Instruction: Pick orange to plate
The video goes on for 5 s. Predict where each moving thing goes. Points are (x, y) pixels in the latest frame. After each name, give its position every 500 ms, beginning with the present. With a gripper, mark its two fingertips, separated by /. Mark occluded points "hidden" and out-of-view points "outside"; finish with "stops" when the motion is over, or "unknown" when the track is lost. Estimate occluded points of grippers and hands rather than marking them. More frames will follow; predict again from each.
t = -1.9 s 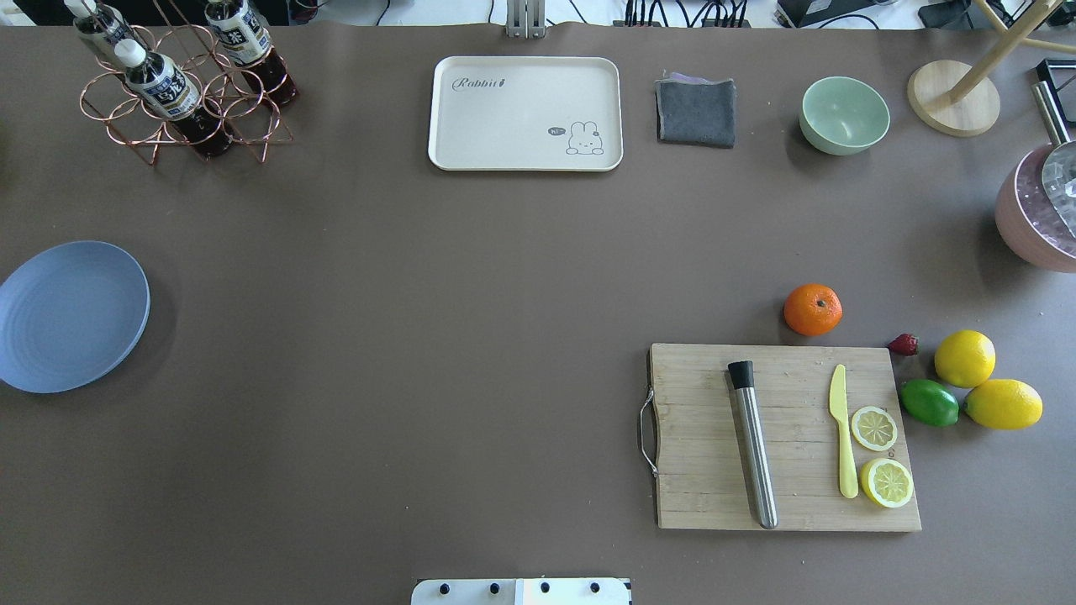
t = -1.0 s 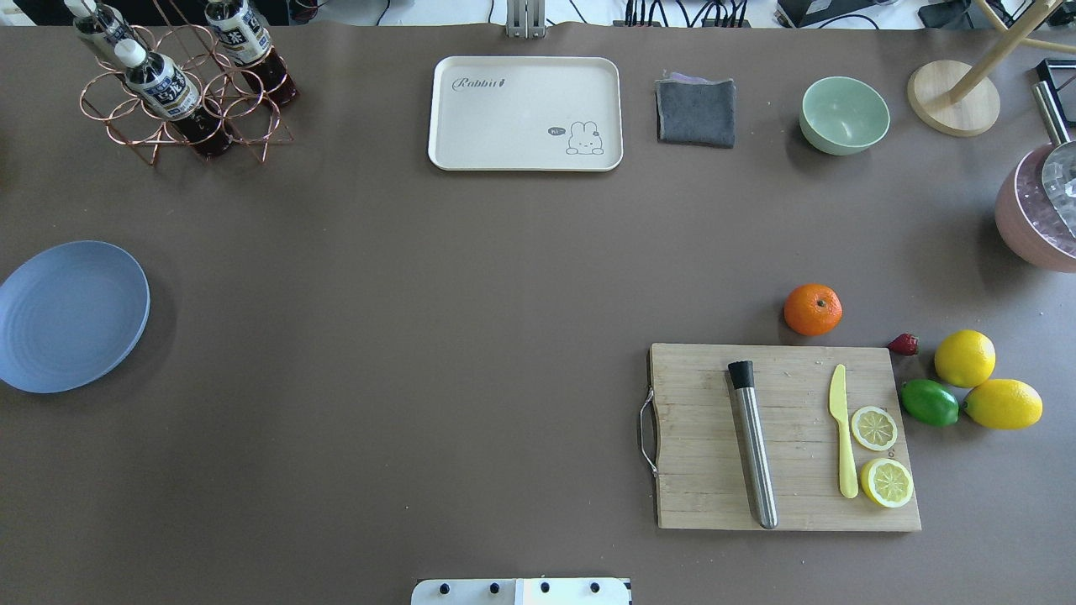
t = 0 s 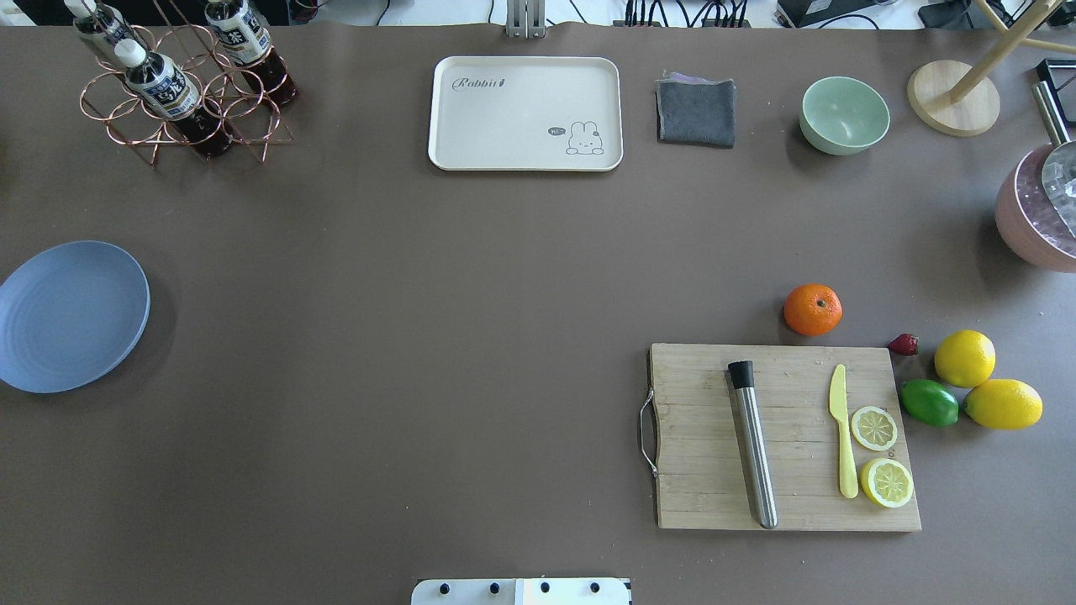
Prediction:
blue plate: (71, 316) (71, 316) (71, 316) (71, 316) (71, 316) (71, 316) (71, 316) (72, 313) (119, 290) (228, 261) (363, 264)
robot's left gripper: outside outside outside outside outside outside/(7, 292) outside/(16, 293) outside/(18, 296) (11, 287)/(15, 288) (101, 251)/(104, 251) (298, 275)/(300, 274)
robot's right gripper: outside outside outside outside outside outside outside outside outside (1072, 249)/outside (982, 235)/(1033, 212)

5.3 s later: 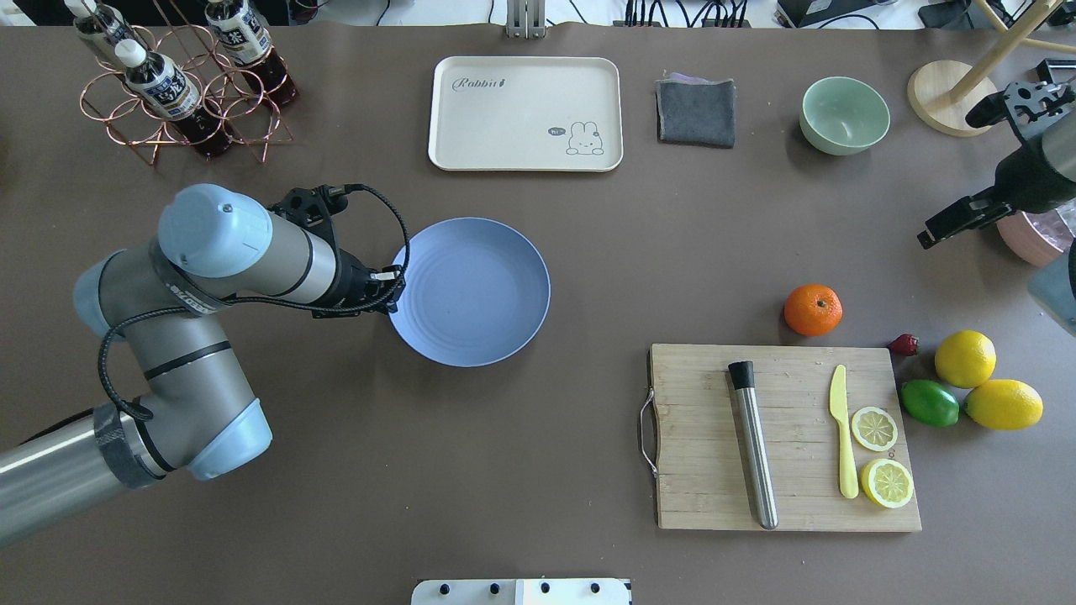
blue plate: (469, 291) (497, 294) (526, 298) (546, 301) stops
orange: (812, 309) (812, 309) (812, 309) (813, 310) (811, 309) (745, 298) (664, 303) (581, 311) (551, 315) stops
robot's left gripper: (388, 310)/(391, 310) (456, 326)/(458, 325) (463, 325)/(477, 320) (441, 330)/(495, 311) (439, 325)/(494, 306) (348, 266)/(406, 249) (220, 242)/(277, 235) (178, 242)/(236, 237) (176, 242)/(234, 236) (171, 238)/(230, 232) (61, 195)/(122, 191)
robot's right gripper: (922, 241)/(973, 223) (843, 265)/(896, 254) (789, 287)/(842, 275) (782, 308)/(836, 294) (781, 312)/(825, 300) (722, 296)/(770, 283) (570, 306)/(622, 300) (526, 312)/(576, 307) (525, 314)/(574, 309) (518, 313)/(579, 306) (606, 263)/(671, 260)

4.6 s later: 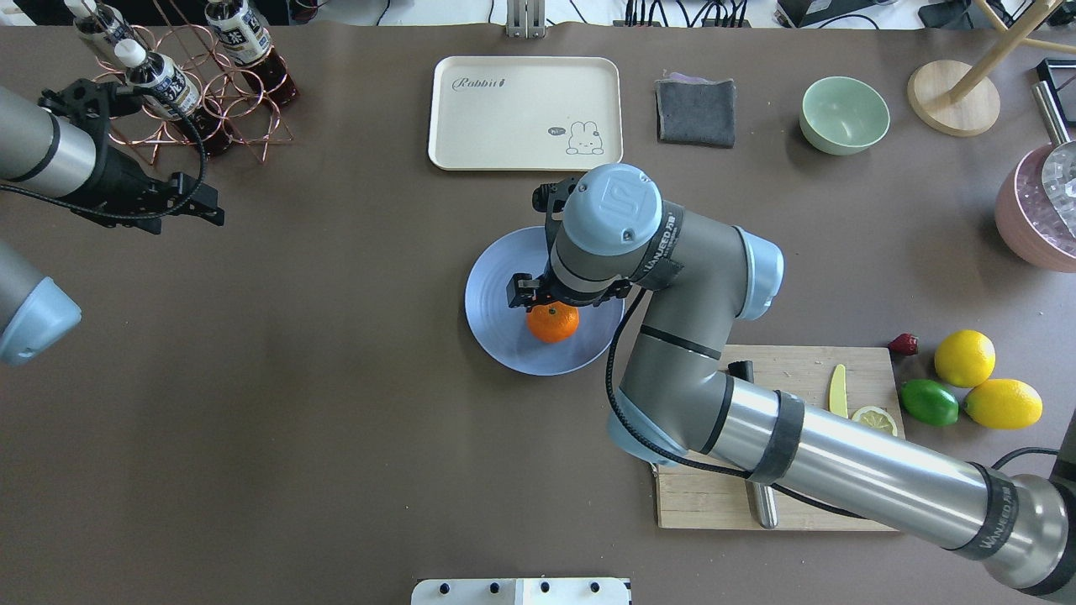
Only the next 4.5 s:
robot's left gripper: (159, 229)/(218, 222) (14, 184)/(77, 184) outside outside outside outside outside outside outside outside
robot's right gripper: (529, 304)/(591, 298) (648, 249)/(713, 244) (869, 228)/(929, 210) outside outside stops

